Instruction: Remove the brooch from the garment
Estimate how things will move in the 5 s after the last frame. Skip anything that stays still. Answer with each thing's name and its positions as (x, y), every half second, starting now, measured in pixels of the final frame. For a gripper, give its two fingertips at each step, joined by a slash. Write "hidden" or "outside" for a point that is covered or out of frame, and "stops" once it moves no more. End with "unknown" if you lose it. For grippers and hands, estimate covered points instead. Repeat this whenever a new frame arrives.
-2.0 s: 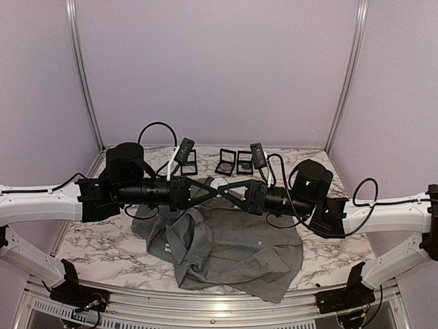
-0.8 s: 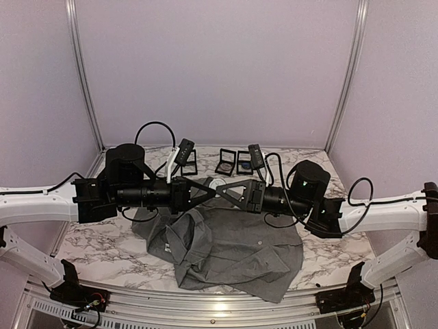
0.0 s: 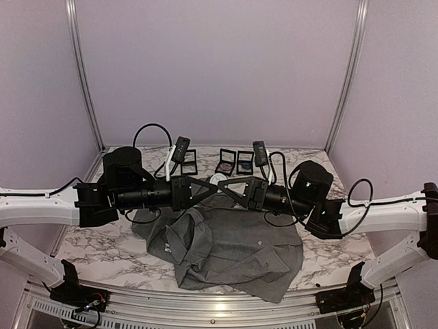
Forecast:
round brooch: (218, 182) (219, 178) (211, 167) (200, 150) hidden hidden hidden hidden hidden hidden hidden
robot's left gripper: (217, 190)/(217, 190) (219, 192)/(219, 192) (203, 165)/(204, 165) (194, 156)/(194, 156) (192, 157)/(192, 157) (187, 164)/(187, 164) (186, 166)/(186, 167) (185, 169)/(185, 169) (185, 164)/(185, 164) stops
robot's right gripper: (218, 185)/(219, 185) (222, 183)/(223, 180) (239, 175)/(244, 172) (244, 176)/(261, 176) (253, 181)/(273, 183) (251, 177)/(272, 180) (244, 180)/(266, 184) (240, 182)/(262, 185) (238, 185)/(261, 188) (236, 188)/(258, 190) (235, 187)/(257, 190)

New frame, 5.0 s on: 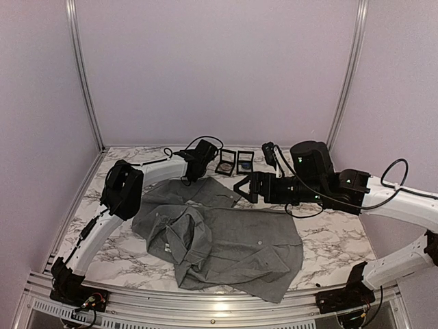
robot's left gripper: (185, 164)/(186, 166) (185, 166)/(186, 169) (185, 163)/(187, 167) (185, 166)/(187, 169) (186, 164)/(188, 167) (185, 157)/(191, 161) (159, 187)/(167, 189) (138, 221)/(146, 220) (131, 230)/(139, 225) (139, 226)/(141, 225) (130, 190)/(130, 190)
robot's right gripper: (235, 187)/(257, 190) (234, 187)/(256, 190) (232, 186)/(253, 189) (231, 186)/(251, 190) (231, 186)/(252, 190) (237, 184)/(260, 185) (242, 189)/(264, 189) (237, 198)/(257, 197) (248, 210)/(268, 209) (255, 216)/(275, 216) (259, 221)/(280, 222)

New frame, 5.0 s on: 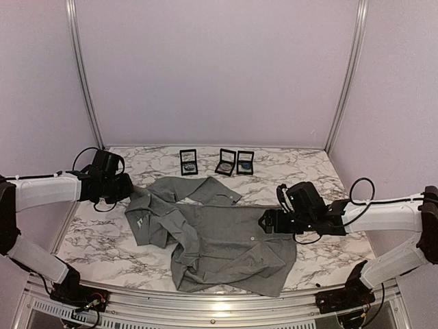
grey button-up shirt: (214, 234) (204, 230) (203, 230) (203, 230) (204, 221) (207, 220) stops
robot's left gripper: (130, 190)/(130, 190) (131, 171)/(131, 171) (130, 172)/(130, 172) (130, 173)/(130, 173) (119, 162)/(119, 162) (122, 172)/(128, 172) (107, 197)/(119, 193) (116, 219)/(128, 213) (121, 219)/(123, 218) (104, 212)/(106, 211) (117, 228)/(124, 221)
robot's right gripper: (259, 221)/(280, 222) (265, 222)/(286, 224) (265, 208)/(281, 209) (268, 209)/(274, 209) (278, 198)/(278, 198) (282, 191)/(282, 191) (281, 192)/(281, 192) (280, 193)/(280, 193) (279, 193)/(279, 193) (279, 194)/(280, 194) (268, 197)/(281, 195)

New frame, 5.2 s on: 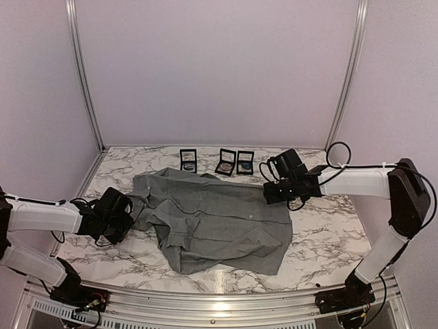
grey button-up shirt: (209, 221) (210, 221) (208, 221) (204, 222) (202, 224) (199, 231) stops
robot's left gripper: (125, 231)/(130, 223) (134, 225)/(134, 224) (120, 214)/(120, 214) (111, 216)/(111, 216) (109, 213)/(109, 213) (107, 211)/(107, 211) (107, 215)/(117, 213) (114, 229)/(123, 225) (120, 243)/(128, 239) (120, 243)/(129, 239) (127, 244)/(133, 241)
robot's right gripper: (264, 195)/(278, 192) (259, 201)/(273, 197) (236, 241)/(251, 228) (242, 260)/(253, 247) (245, 254)/(245, 254) (233, 298)/(233, 298) (220, 295)/(220, 295) (227, 277)/(235, 269) (225, 313)/(233, 294) (236, 312)/(236, 312) (214, 280)/(214, 280)

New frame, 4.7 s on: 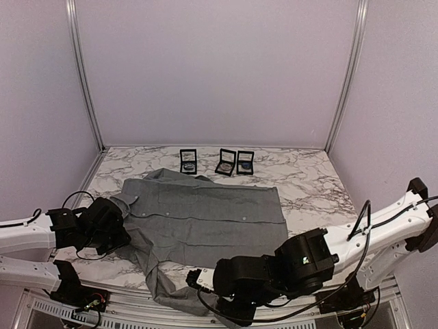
robot's left gripper: (122, 242)/(130, 238) (129, 252)/(133, 250) (123, 256)/(126, 254) (120, 260)/(124, 258) (120, 259)/(124, 258) (120, 259)/(124, 258) (121, 257)/(125, 255) (121, 255)/(126, 253) (126, 263)/(130, 262) (112, 262)/(116, 260) (122, 238)/(127, 236)
robot's right gripper: (218, 308)/(218, 308) (223, 257)/(223, 257) (246, 266)/(246, 266) (224, 282)/(232, 269) (188, 306)/(193, 295) (170, 306)/(176, 294) (176, 297)/(178, 292) (156, 290)/(156, 290) (183, 287)/(183, 287) (212, 251)/(222, 247) (254, 247)/(268, 243)

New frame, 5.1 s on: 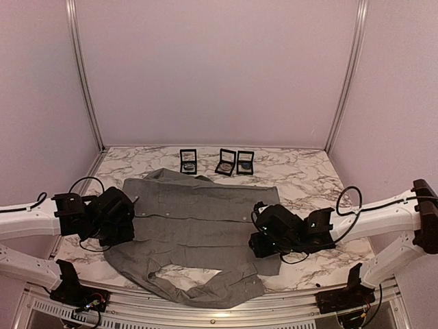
grey button-up shirt: (194, 234) (194, 234) (192, 239) (191, 242) (191, 242) (191, 242) (191, 241) (193, 239) stops
robot's left gripper: (126, 235)/(133, 233) (150, 237)/(156, 236) (137, 251)/(143, 249) (144, 215)/(151, 212) (156, 196)/(163, 194) (155, 205)/(162, 204) (151, 213)/(157, 211) (152, 211)/(159, 210) (152, 212)/(158, 210) (148, 196)/(155, 194) (133, 193)/(148, 188)
robot's right gripper: (250, 243)/(264, 239) (237, 245)/(250, 241) (235, 265)/(248, 261) (248, 198)/(262, 198) (254, 182)/(266, 182) (253, 193)/(262, 191) (259, 191)/(259, 191) (271, 176)/(271, 176) (267, 178)/(274, 178) (252, 176)/(268, 175) (267, 174)/(290, 176)

